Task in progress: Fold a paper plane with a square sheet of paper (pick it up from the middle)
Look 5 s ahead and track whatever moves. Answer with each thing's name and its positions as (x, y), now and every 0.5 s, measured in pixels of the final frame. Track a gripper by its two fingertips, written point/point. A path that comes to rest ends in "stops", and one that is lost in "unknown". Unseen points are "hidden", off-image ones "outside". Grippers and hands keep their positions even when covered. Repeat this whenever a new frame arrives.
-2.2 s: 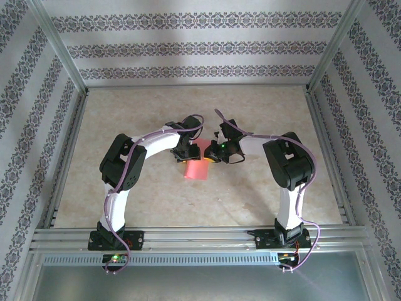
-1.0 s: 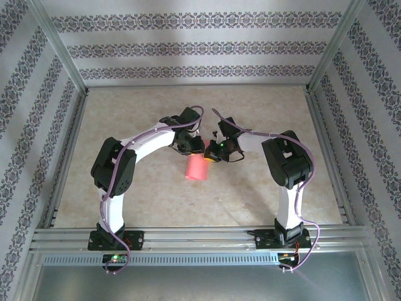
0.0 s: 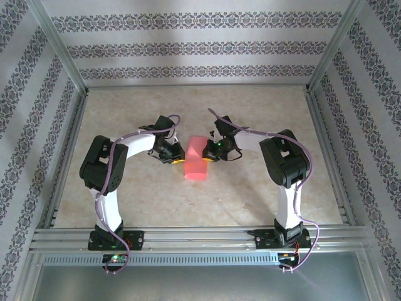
robot's left gripper: (181, 161)/(184, 160) (191, 164)/(193, 164) (186, 174)/(188, 173) (193, 162)/(195, 161) (193, 174)/(194, 174) (188, 184)/(189, 184) (192, 156)/(193, 156) (190, 157)/(192, 156) (180, 150)/(182, 149) (194, 144)/(195, 144) (191, 146)/(192, 145)

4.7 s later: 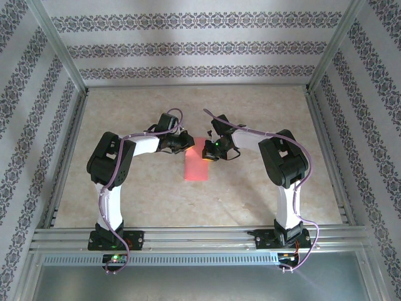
red paper sheet: (197, 159) (197, 160) (197, 160) (197, 160) (197, 160) (198, 160) (198, 161) (199, 161) (199, 160) (203, 162) (208, 163)
robot's left gripper: (193, 145)/(194, 144) (190, 146)/(191, 145) (182, 141)/(183, 140) (193, 146)/(194, 146) (188, 153)/(189, 153) (183, 142)/(185, 141) (192, 155)/(193, 155) (188, 153)/(189, 153) (186, 150)/(187, 149) (190, 154)/(190, 154) (192, 156)/(192, 156)
robot's right gripper: (205, 159)/(206, 160) (205, 160)/(206, 160) (205, 160)/(206, 160) (205, 160)/(206, 160) (205, 160)/(206, 160) (206, 159)/(206, 159) (206, 160)/(207, 160) (207, 160)/(207, 160) (206, 160)/(207, 159) (204, 154)/(206, 154) (197, 170)/(197, 170)

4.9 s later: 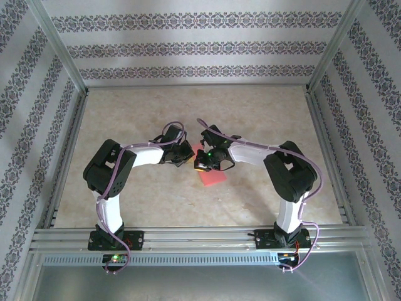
robot's left gripper: (192, 156)/(192, 156) (193, 157)/(194, 156) (197, 157)/(198, 156) (187, 148)/(189, 147) (183, 147)/(185, 146) (199, 157)/(202, 155) stops
robot's right gripper: (196, 168)/(196, 168) (200, 171)/(200, 171) (200, 171)/(200, 171) (200, 171)/(200, 172) (198, 168)/(199, 169) (222, 155)/(228, 158) (224, 164)/(230, 167) (223, 171)/(230, 174) (220, 174)/(226, 176) (221, 170)/(225, 172) (223, 169)/(224, 170)

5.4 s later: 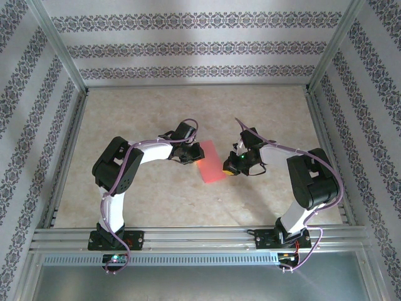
robot's right gripper: (223, 171)/(223, 171) (220, 175)/(220, 176) (218, 173)/(219, 173) (216, 173)/(217, 174) (217, 173)/(219, 175) (217, 173)/(218, 175) (212, 169)/(213, 169) (204, 165)/(204, 166) (204, 166)/(204, 166) (201, 164)/(201, 164) (200, 164)/(200, 164)

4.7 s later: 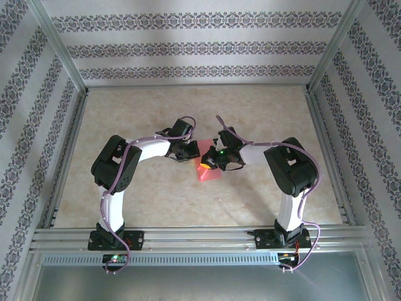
robot's left gripper: (197, 157)/(198, 156) (197, 157)/(198, 156) (197, 157)/(198, 156) (197, 156)/(198, 156) (197, 156)/(198, 156) (197, 156)/(197, 156) (197, 156)/(197, 156) (197, 156)/(197, 156) (184, 146)/(186, 145) (190, 152)/(191, 152) (198, 161)/(198, 161)

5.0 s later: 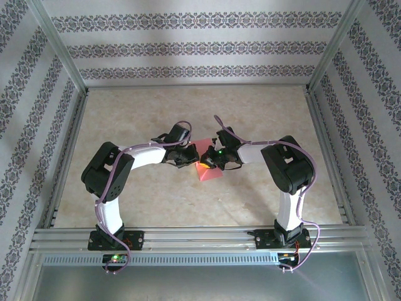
robot's left gripper: (198, 161)/(198, 161) (196, 162)/(196, 162) (196, 162)/(196, 162) (195, 162)/(195, 162) (195, 161)/(195, 161) (203, 172)/(203, 172) (202, 175)/(202, 175) (192, 187)/(192, 187) (194, 168)/(194, 168) stops

